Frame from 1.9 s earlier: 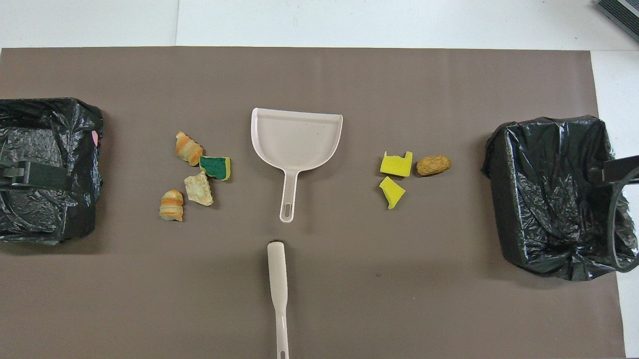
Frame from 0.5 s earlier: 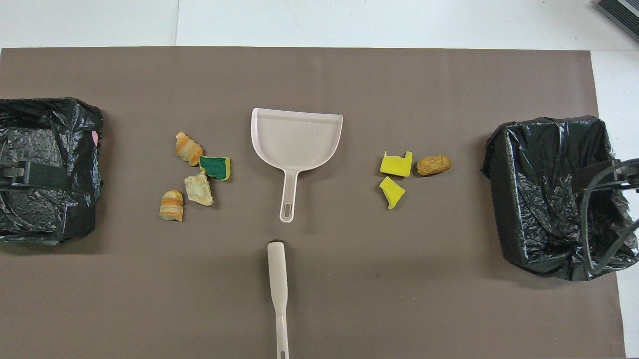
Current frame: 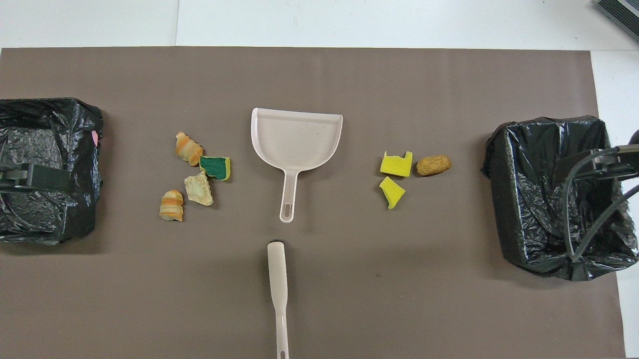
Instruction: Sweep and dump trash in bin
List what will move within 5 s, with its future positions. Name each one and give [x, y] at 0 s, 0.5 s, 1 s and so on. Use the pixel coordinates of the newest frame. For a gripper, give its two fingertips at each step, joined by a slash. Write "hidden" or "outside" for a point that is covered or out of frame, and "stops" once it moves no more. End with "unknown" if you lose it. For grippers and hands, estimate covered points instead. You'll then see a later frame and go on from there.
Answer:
beige hand brush: [279, 293] [279, 293] [279, 293] [279, 293] [279, 293] [279, 293] [277, 296] [250, 282] [179, 236] [119, 196] [106, 186]
robot's left gripper: [67, 186]/[6, 185] [144, 241]/[86, 237] [229, 287]/[178, 287] [277, 309]/[233, 311] [293, 324]/[254, 325] [295, 324]/[259, 325] [277, 331]/[267, 330] [252, 317]/[241, 315] [180, 271]/[168, 270] [112, 230]/[100, 230] [105, 222]/[93, 222]
robot's right gripper: [617, 174]/[559, 176] [582, 169]/[528, 172] [506, 171]/[457, 171] [439, 180]/[395, 178] [411, 191]/[369, 190] [411, 192]/[369, 191] [411, 193]/[369, 191] [410, 192]/[368, 190] [364, 200]/[324, 194] [308, 203]/[271, 196] [309, 197]/[280, 192]

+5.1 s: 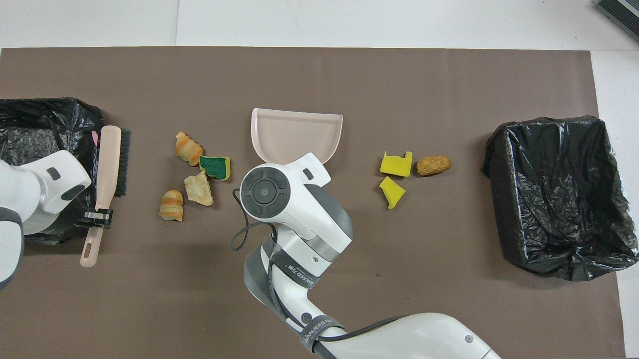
beige dustpan: [296, 148] [302, 147] [311, 143] [320, 156] [319, 173] [304, 184] [294, 196] [289, 200] [289, 200] [291, 199] [298, 191]
beige hand brush: [106, 185] [106, 185] [110, 198] [122, 212] [143, 220] [167, 221] [206, 221] [239, 227] [225, 216] [171, 175] [159, 157]
small striped croissant: [172, 205] [172, 205] [172, 205] [172, 205] [173, 205] [185, 203] [224, 202] [266, 208] [281, 213] [283, 211] [288, 203]
pale bread chunk: [199, 188] [199, 188] [199, 188] [199, 188] [199, 188] [203, 187] [231, 178] [265, 170] [266, 171] [269, 170] [279, 159]
green and yellow sponge piece: [216, 168] [216, 168] [216, 168] [216, 168] [216, 168] [217, 166] [229, 157] stops
robot's left gripper: [105, 222]/[93, 222] [105, 223]/[92, 222] [112, 227]/[100, 230] [132, 244]/[121, 247] [149, 249]/[138, 252] [177, 249]/[167, 252] [219, 245]/[209, 248] [249, 259]/[239, 260] [229, 244]/[218, 244] [172, 206]/[162, 207] [157, 188]/[147, 187]
robot's right gripper: [306, 196]/[283, 193] [301, 194]/[288, 192] [330, 181]/[316, 184] [359, 185]/[348, 195] [373, 186]/[366, 198] [361, 186]/[358, 199] [349, 187]/[349, 200] [343, 188]/[343, 202] [343, 189]/[343, 202] [346, 188]/[346, 201] [353, 185]/[351, 198]

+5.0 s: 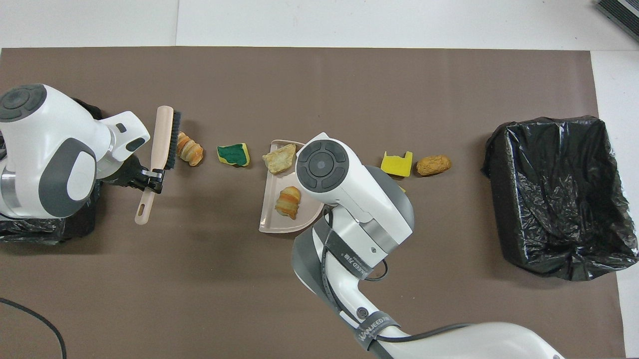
beige dustpan: [299, 190] [298, 189] [292, 185] [292, 184] [292, 183] [289, 182] [283, 176] [285, 159] [345, 137] [438, 128] [525, 151]
beige hand brush: [159, 157] [172, 164] [208, 183] [240, 209] [245, 214] [246, 216] [224, 231] [210, 240] [230, 254] [286, 269] [306, 279]
small striped croissant: [189, 149] [190, 152] [223, 170] [258, 196] [272, 203] [270, 203] [260, 197] [264, 178] [323, 165] [415, 162] [505, 183]
small striped croissant: [289, 202] [287, 200] [282, 196] [283, 195] [295, 195] [293, 192] [286, 188] [292, 171] [352, 153] [442, 146] [531, 164]
pale bread chunk: [280, 159] [279, 157] [278, 153] [291, 154] [293, 154] [290, 154] [286, 152] [296, 132] [354, 110] [439, 102] [519, 121]
green and yellow sponge piece: [234, 155] [234, 155] [245, 156] [272, 164] [276, 165] [274, 164] [269, 171] [275, 151] [331, 134] [419, 129] [504, 151]
robot's left gripper: [157, 188]/[147, 187] [171, 195]/[161, 194] [206, 212]/[196, 210] [236, 241]/[227, 239] [245, 248]/[235, 247] [246, 246]/[237, 246] [220, 265]/[210, 265] [214, 275]/[202, 276] [236, 286]/[225, 288] [300, 298]/[288, 300] [319, 307]/[309, 309]
robot's right gripper: [353, 184]/[351, 198] [352, 183]/[351, 196] [346, 180]/[345, 193] [347, 181]/[345, 194] [347, 181]/[345, 194] [342, 181]/[340, 193] [335, 181]/[332, 194] [348, 165]/[344, 178] [415, 141]/[412, 155] [512, 126]/[512, 141] [604, 136]/[606, 151]

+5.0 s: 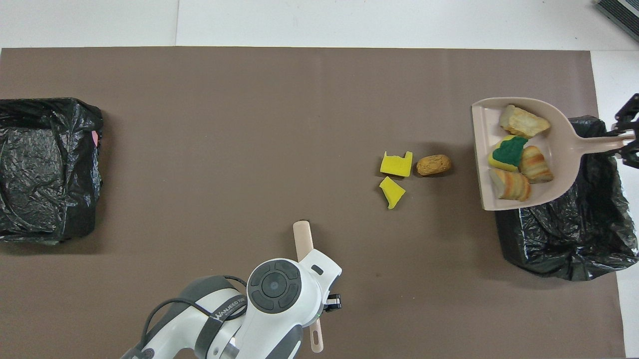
beige dustpan: [529, 153] [601, 176] [616, 185] [623, 194] [603, 190] [525, 166] [435, 138] [364, 134] [310, 135] [307, 128] [307, 128]
small striped croissant: [510, 184] [590, 205] [592, 213] [551, 228] [549, 227] [549, 227] hidden hidden [549, 227] stops
small striped croissant: [536, 165] [617, 184] [616, 192] [563, 206] [558, 213] hidden hidden hidden [558, 213] stops
pale bread chunk: [523, 122] [600, 144] [595, 155] [547, 170] [541, 170] hidden hidden hidden [541, 170] stops
green and yellow sponge piece: [508, 153] [586, 175] [580, 185] [532, 198] [529, 198] hidden hidden hidden [529, 198] stops
robot's left gripper: [320, 307]/[309, 309] [314, 310]/[304, 310] [312, 310]/[302, 311] [313, 291]/[278, 297] [276, 237]/[238, 249] [196, 209]/[156, 216] [121, 205]/[74, 204] [75, 194]/[18, 193] stops
robot's right gripper: [611, 137]/[613, 152] outside outside outside outside [605, 183]/[598, 198] [486, 184]/[472, 193] [388, 181]/[374, 184] [314, 178]/[301, 178] [321, 166]/[293, 165] [331, 189]/[291, 188]

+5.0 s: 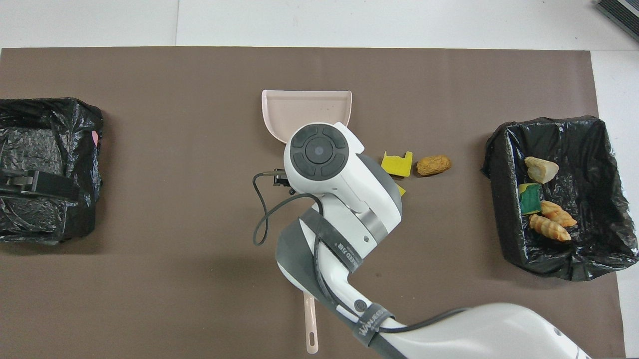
beige dustpan: [307, 128] [307, 128] [307, 128] [307, 128] [307, 128] [307, 128] [305, 125] [298, 111] [253, 126] [243, 165] [264, 189]
beige hand brush: [308, 281] [308, 281] [308, 281] [308, 281] [311, 281] [334, 275] [390, 251] [442, 216] [475, 197] [449, 183] [405, 183]
notched yellow sponge piece: [396, 165] [396, 165] [396, 165] [396, 165] [396, 165] [396, 165] [396, 165] [396, 165] [396, 165] [396, 165] [358, 181]
yellow sponge wedge: [391, 191] [391, 191] [391, 191] [391, 191] [391, 191] [391, 191] [391, 191] [391, 191] [391, 191] [391, 191] [376, 199]
brown oval nugget: [432, 166] [432, 166] [432, 166] [432, 166] [432, 166] [432, 166] [433, 165] [439, 160] [448, 162] [429, 159] [379, 166]
robot's left gripper: [71, 193]/[14, 193] [75, 194]/[18, 192] [161, 149]/[111, 152] [275, 140]/[232, 142] [312, 155]/[274, 155] [323, 174]/[287, 171] [313, 175]/[295, 174] [287, 167]/[275, 163] [202, 171]/[192, 161] [178, 199]/[173, 187] [204, 216]/[200, 204]
robot's right gripper: [331, 183]/[291, 182] [326, 257]/[286, 255] [321, 308]/[286, 307] [321, 309]/[292, 306] [324, 311]/[300, 308] [331, 306]/[320, 304] [390, 281]/[379, 279] [447, 246]/[436, 244] [487, 225]/[476, 225] [461, 206]/[451, 207] [408, 217]/[398, 220]

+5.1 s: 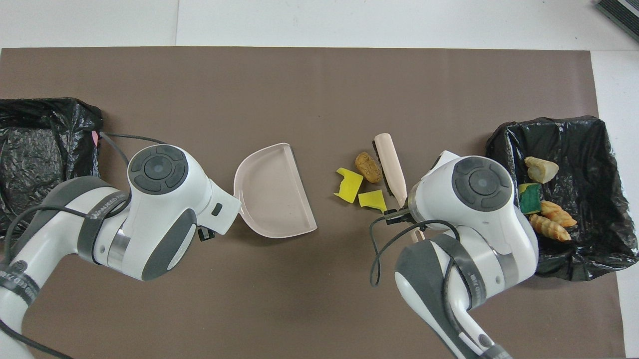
beige dustpan: [270, 193] [270, 193] [270, 193] [270, 193] [268, 192] [259, 178] [229, 154] [155, 143] [49, 149] [2, 164] [0, 167]
beige hand brush: [396, 183] [434, 186] [396, 199] [333, 209] [300, 217] [331, 208] [326, 236] [289, 282] [283, 289] [296, 291] [297, 291]
notched yellow sponge piece: [348, 184] [348, 184] [348, 184] [289, 191] [258, 196] [247, 185] [216, 164] [141, 155] [32, 161] [1, 179] hidden
yellow sponge wedge: [372, 200] [372, 200] [372, 200] [312, 206] [279, 213] [273, 200] [246, 176] [171, 169] [62, 179] [2, 192] hidden
brown oval nugget: [368, 168] [368, 168] [368, 168] [313, 172] [278, 175] [264, 160] [232, 134] [162, 124] [61, 136] [2, 158] [0, 165]
robot's left gripper: [207, 219]/[204, 206] [207, 220]/[204, 208] [207, 221]/[204, 208] [207, 221]/[203, 208] [207, 221]/[203, 209] [205, 213]/[199, 202] [172, 196]/[165, 185] [77, 186]/[71, 173] outside outside outside
robot's right gripper: [412, 214]/[401, 216] [446, 217]/[436, 218] [406, 227]/[396, 229] [344, 235]/[334, 236] [303, 250]/[293, 251] [342, 238]/[331, 239] [335, 266]/[324, 267] [298, 313]/[286, 313] [290, 320]/[280, 321] [302, 313]/[269, 315] [339, 278]/[295, 282]

